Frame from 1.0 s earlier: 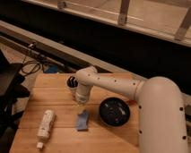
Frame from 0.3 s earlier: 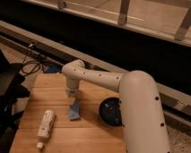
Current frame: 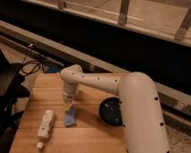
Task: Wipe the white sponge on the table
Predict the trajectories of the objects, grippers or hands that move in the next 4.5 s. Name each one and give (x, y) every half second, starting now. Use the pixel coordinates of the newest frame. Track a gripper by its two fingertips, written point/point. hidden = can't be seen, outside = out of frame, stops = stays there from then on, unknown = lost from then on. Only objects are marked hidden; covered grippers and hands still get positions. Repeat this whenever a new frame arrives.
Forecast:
blue-gray sponge: (70, 117) (79, 123) (86, 114) (77, 117) (74, 116) (75, 114) (76, 112) (78, 109) (79, 107) (80, 106)
robot's right gripper: (66, 110)/(66, 109) (75, 115)/(75, 114) (81, 107)/(81, 106) (71, 108)/(71, 108) (71, 112)/(70, 107) (73, 109)/(72, 105) (74, 105)/(74, 101) (74, 103)/(74, 98) (76, 101)/(76, 97) (76, 101)/(76, 96)

